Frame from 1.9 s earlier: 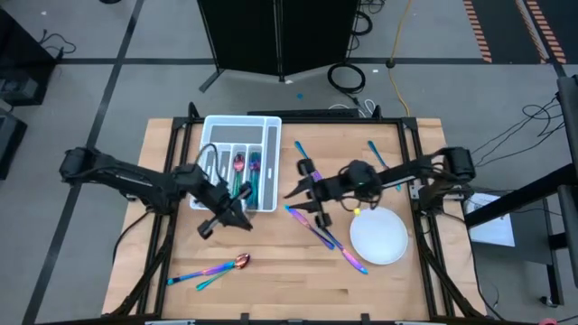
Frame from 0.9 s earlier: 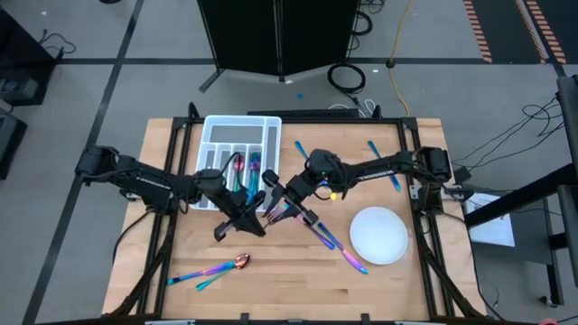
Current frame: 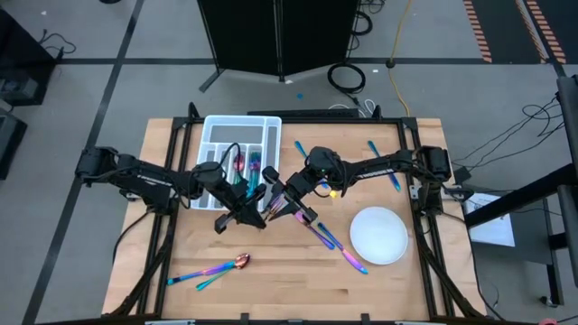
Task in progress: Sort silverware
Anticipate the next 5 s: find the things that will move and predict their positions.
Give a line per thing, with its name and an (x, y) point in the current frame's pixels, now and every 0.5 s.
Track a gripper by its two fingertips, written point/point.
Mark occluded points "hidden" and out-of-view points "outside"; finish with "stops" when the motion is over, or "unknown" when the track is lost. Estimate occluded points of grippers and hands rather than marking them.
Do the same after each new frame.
iridescent fork: (270, 210) (272, 209) (271, 207) (270, 199) (265, 171) (253, 173) (252, 181) stops
robot's left gripper: (265, 227)/(264, 227) (265, 226)/(265, 226) (269, 217)/(266, 221) (257, 199)/(250, 207) (230, 185)/(228, 195) (226, 183)/(224, 194) (218, 180)/(215, 192) (215, 176)/(213, 188) (215, 176)/(213, 188) (215, 176)/(213, 188) (220, 185)/(216, 197)
robot's right gripper: (268, 220)/(263, 215) (266, 217)/(265, 217) (264, 215)/(264, 215) (264, 207)/(264, 207) (254, 158)/(254, 158) (245, 158)/(245, 158) (250, 176)/(250, 176) (251, 174)/(252, 174) (250, 177)/(254, 177) (249, 173)/(253, 172) (261, 178)/(264, 175)

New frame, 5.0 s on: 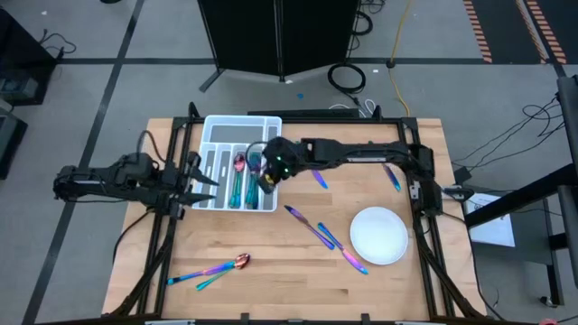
iridescent spoon: (225, 271) (225, 271) (225, 271) (225, 271) (225, 271) (226, 272) (229, 274) (230, 243) (230, 217) (232, 199) (234, 181)
robot's left gripper: (220, 185)/(216, 197) (246, 216)/(242, 227) (240, 259)/(238, 268) (230, 274)/(231, 284) (226, 266)/(228, 276) (226, 265)/(228, 274) (229, 269)/(229, 270) (236, 247)/(236, 247) (236, 186)/(237, 186) (233, 175)/(234, 175) (232, 169)/(233, 169)
robot's right gripper: (261, 178)/(264, 175) (280, 241)/(281, 234) (290, 269)/(289, 262) (284, 275)/(283, 268) (283, 274)/(282, 267) (283, 275)/(282, 268) (283, 275)/(282, 268) (282, 275)/(281, 268) (280, 275)/(280, 268) (283, 239)/(283, 232) (281, 229)/(281, 223)

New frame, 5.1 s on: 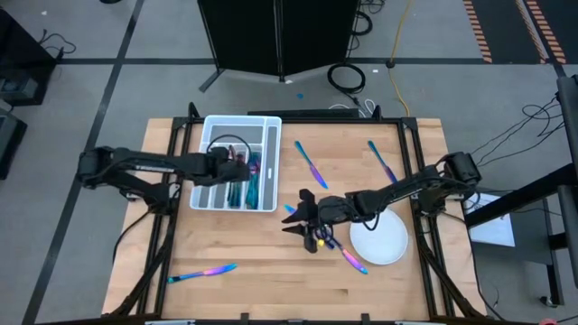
robot's left gripper: (232, 169)/(233, 169) (237, 171)/(238, 171) (236, 172)/(240, 172) (235, 174)/(239, 176) (208, 246)/(209, 251) (201, 265)/(200, 271) (202, 270)/(203, 282) (201, 268)/(202, 281) (199, 268)/(201, 280) (199, 269)/(200, 276) (200, 269)/(201, 275)

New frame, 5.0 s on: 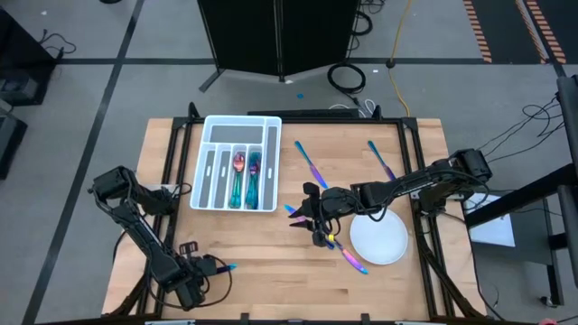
iridescent knife: (202, 273) (203, 272) (208, 265) (216, 239) (215, 206) (217, 185) (220, 176) stops
robot's left gripper: (200, 269)/(201, 275) (201, 270)/(201, 273) (208, 264)/(208, 267) (217, 240)/(219, 242) (213, 206)/(216, 208) (219, 185)/(222, 186) (218, 176)/(220, 177) (218, 179)/(220, 179) (219, 177)/(221, 178) (257, 195)/(257, 198) (290, 209)/(289, 212)
robot's right gripper: (289, 224)/(288, 218) (289, 224)/(288, 218) (289, 224)/(288, 218) (289, 224)/(288, 218) (289, 225)/(289, 218) (289, 225)/(289, 218) (291, 225)/(290, 219) (292, 225)/(291, 219) (293, 225)/(292, 219) (305, 223)/(306, 217) (315, 231)/(317, 226)

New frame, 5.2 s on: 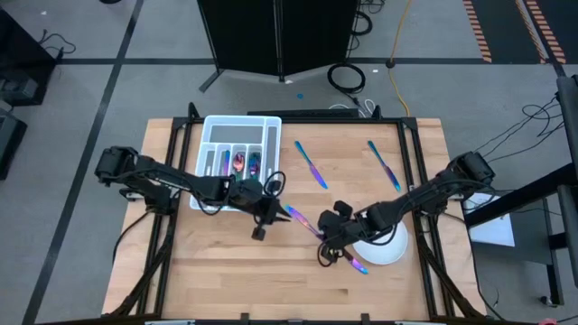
robot's left gripper: (292, 217)/(291, 220) (284, 228)/(282, 231) (284, 231)/(283, 234) (292, 218)/(291, 221) (287, 184)/(286, 187) (286, 193)/(286, 196) stops
robot's right gripper: (317, 235)/(318, 230) (336, 249)/(339, 244) (335, 251)/(338, 246) (326, 208)/(326, 208) (313, 165)/(313, 165) (314, 162)/(314, 162) (308, 196)/(308, 196) (304, 145)/(304, 145) (295, 144)/(295, 144) (299, 143)/(299, 143) (310, 147)/(310, 147)

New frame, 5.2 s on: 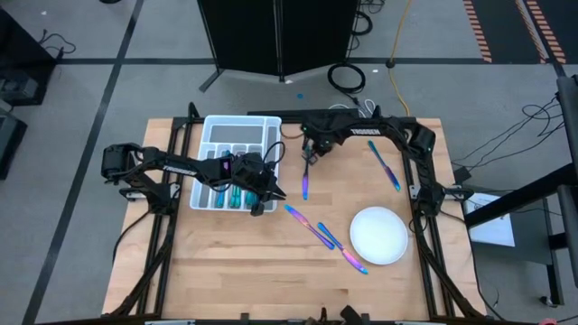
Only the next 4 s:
iridescent knife: (306, 172) (306, 172) (310, 174) (326, 185) stops
robot's left gripper: (286, 196)/(285, 199) (286, 196)/(285, 199) (286, 196)/(285, 199) (285, 197)/(284, 199) (298, 192)/(298, 195) (319, 199)/(319, 202) (319, 199)/(319, 204) (323, 179)/(326, 189) (321, 174)/(324, 184)
robot's right gripper: (321, 151)/(321, 151) (304, 146)/(304, 146) (311, 151)/(311, 151) (327, 158)/(327, 158) (335, 157)/(335, 157) stops

